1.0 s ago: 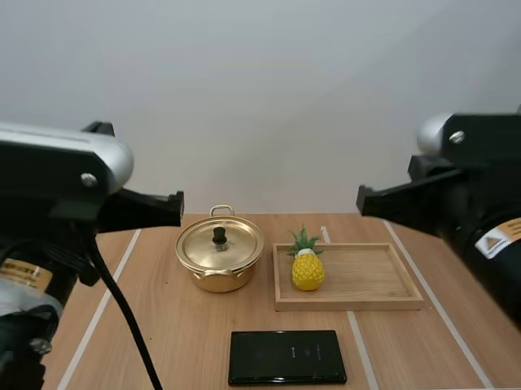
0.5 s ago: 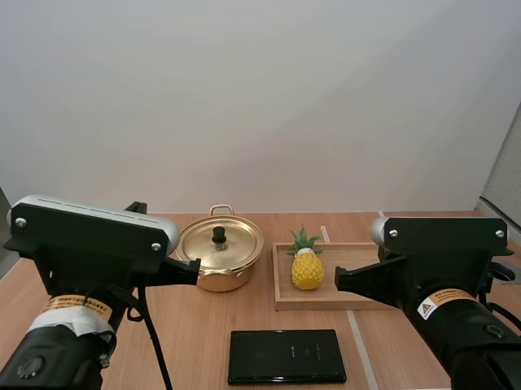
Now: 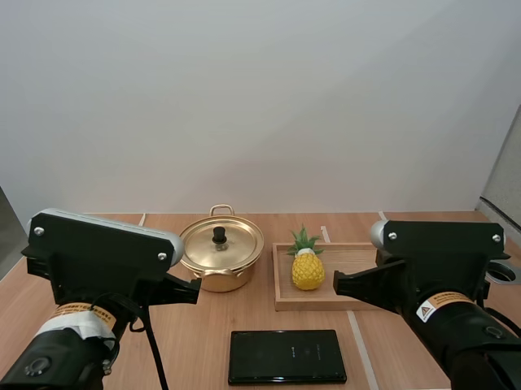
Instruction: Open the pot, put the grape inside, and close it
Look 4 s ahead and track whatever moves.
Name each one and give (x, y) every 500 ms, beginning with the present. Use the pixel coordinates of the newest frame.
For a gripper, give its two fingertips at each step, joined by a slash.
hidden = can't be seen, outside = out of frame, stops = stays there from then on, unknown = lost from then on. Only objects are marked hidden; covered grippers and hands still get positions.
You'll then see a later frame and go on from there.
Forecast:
robot's left gripper: (144, 235)/(144, 235) (153, 269)/(153, 269) (155, 274)/(155, 274) (157, 281)/(157, 281) stops
robot's right gripper: (384, 257)/(384, 257) (382, 266)/(382, 266) (382, 272)/(382, 272) (379, 290)/(379, 290) (379, 290)/(379, 290) (379, 289)/(379, 289) (380, 284)/(380, 284) (377, 287)/(377, 287) (375, 287)/(375, 287)

